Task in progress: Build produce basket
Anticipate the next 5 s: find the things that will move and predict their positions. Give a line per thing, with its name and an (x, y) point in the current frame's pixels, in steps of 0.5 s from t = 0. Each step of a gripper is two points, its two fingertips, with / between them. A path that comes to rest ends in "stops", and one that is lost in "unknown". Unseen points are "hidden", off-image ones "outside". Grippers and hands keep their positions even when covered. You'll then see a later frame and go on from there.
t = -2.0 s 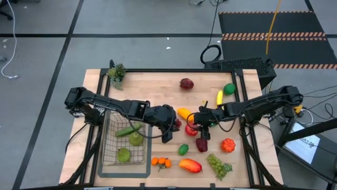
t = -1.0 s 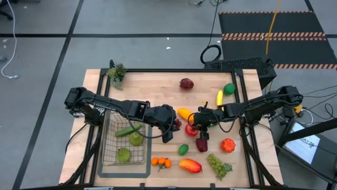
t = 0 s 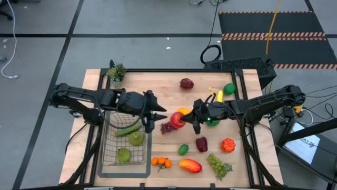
bright red apple: (177, 120) (181, 123) (200, 120) (196, 119) (191, 119) (188, 121) (189, 121) (191, 121) (192, 120) (191, 119) (184, 113)
robot's left gripper: (166, 111)/(167, 117) (163, 111)/(165, 124) (171, 108)/(177, 122) (181, 107)/(187, 121) (187, 107)/(188, 123) (187, 110)/(186, 127) (185, 110)/(185, 127) (188, 114)/(188, 129) (190, 113)/(190, 128) (190, 114)/(190, 127) (187, 112)/(187, 126)
robot's right gripper: (181, 118)/(181, 118) (185, 121)/(185, 121) (206, 117)/(205, 117) (206, 115)/(206, 115) (195, 116)/(195, 116) (193, 116)/(193, 116) (195, 118)/(195, 118) (195, 117)/(195, 117) (195, 114)/(195, 114) (195, 113)/(195, 112) (204, 101)/(200, 98)

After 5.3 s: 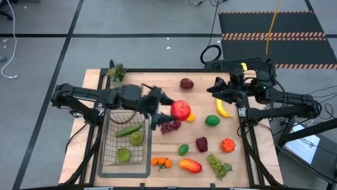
bright red apple: (181, 110) (150, 80) (117, 60) (115, 59) (113, 56) (113, 56) (115, 58) (124, 60) (130, 82) (135, 122) (124, 135)
robot's left gripper: (178, 104)/(177, 118) (145, 69)/(143, 84) (116, 51)/(120, 72) (113, 50)/(121, 73) (111, 47)/(116, 70) (117, 52)/(111, 65) (120, 57)/(107, 60) (130, 66)/(117, 59) (137, 79)/(123, 89) (136, 117)/(131, 129) (122, 129)/(122, 143)
robot's right gripper: (212, 94)/(207, 90) (208, 94)/(205, 91) (198, 85)/(198, 85) (187, 90)/(187, 90) (180, 97)/(180, 97) (179, 100)/(179, 100) (179, 109)/(179, 109) (179, 119)/(179, 119) (180, 123)/(180, 123) (181, 126)/(181, 126) (180, 119)/(180, 119)

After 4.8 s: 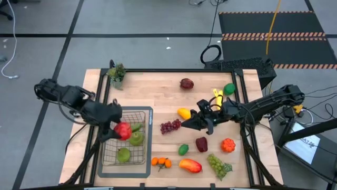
bright red apple: (123, 130) (127, 143) (133, 153) stops
robot's left gripper: (122, 125)/(121, 138) (121, 135)/(121, 151) (126, 138)/(126, 154) (131, 135)/(137, 147) (147, 129)/(155, 137) (158, 115)/(165, 124) (158, 94)/(165, 104) (151, 95)/(154, 106) (143, 97)/(145, 108) (139, 93)/(144, 104) (139, 93)/(143, 104)
robot's right gripper: (181, 124)/(181, 124) (180, 114)/(180, 114) (180, 114)/(180, 114) (179, 114)/(179, 114) (180, 115)/(180, 115) (195, 92)/(195, 91) (200, 72)/(202, 69) (187, 71)/(190, 67) (185, 78)/(189, 72) (185, 82)/(189, 74) (185, 89)/(189, 79)

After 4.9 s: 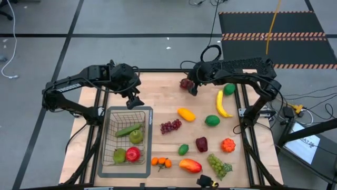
dark red apple: (186, 84) (185, 86) (184, 88) (181, 88) (178, 91) (173, 92) (170, 90) (174, 81) (178, 77) (179, 78) (180, 76)
robot's left gripper: (139, 93)/(143, 104) (139, 93)/(143, 104) (138, 90)/(144, 101) (142, 85)/(148, 96) (146, 79)/(153, 89) (149, 75)/(155, 86) (146, 69)/(153, 80) (148, 65)/(155, 73) (143, 56)/(147, 65) (158, 56)/(160, 66) (174, 58)/(175, 67)
robot's right gripper: (186, 88)/(190, 78) (185, 92)/(188, 82) (184, 93)/(186, 84) (180, 94)/(184, 86) (177, 97)/(181, 90) (172, 103)/(175, 99) (170, 95)/(172, 91) (175, 84)/(176, 81) (178, 81)/(178, 79) (179, 83)/(178, 81) (180, 81)/(179, 78)

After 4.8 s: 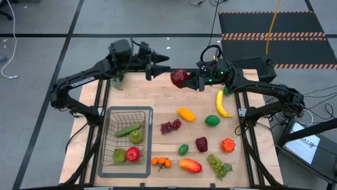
dark red apple: (180, 78) (182, 73) (184, 71) (184, 72) (184, 72) (184, 73) (184, 74) stops
robot's left gripper: (169, 58)/(170, 67) (176, 53)/(176, 58) (176, 58)/(175, 61) (177, 62)/(176, 66) (178, 64)/(178, 67) (179, 64)/(179, 67) (180, 65)/(180, 67) (180, 68)/(180, 69) stops
robot's right gripper: (180, 83)/(179, 79) (182, 77)/(181, 75) (185, 75)/(183, 74) (185, 75)/(183, 74) (184, 77)/(183, 74) stops

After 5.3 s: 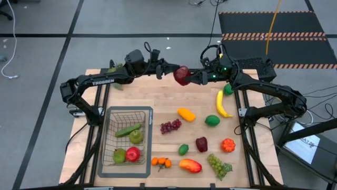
dark red apple: (182, 75) (171, 66) (155, 67) (145, 70) (147, 73) (150, 83) (149, 93) (146, 104) (144, 117) (147, 116) (151, 106)
robot's left gripper: (179, 67)/(179, 67) (167, 56)/(167, 56) (148, 55)/(148, 55) (135, 63)/(135, 63) (139, 69)/(139, 69) (144, 76)/(144, 76) (145, 81)/(145, 81) (145, 91)/(144, 91) (145, 105)/(145, 105) (145, 106)/(145, 106) (147, 99)/(146, 99)
robot's right gripper: (184, 78)/(183, 77) (188, 80)/(188, 78) (187, 82)/(187, 79) (194, 89)/(191, 82) (201, 105)/(195, 96) (201, 113)/(195, 104) (201, 118)/(195, 107) stops

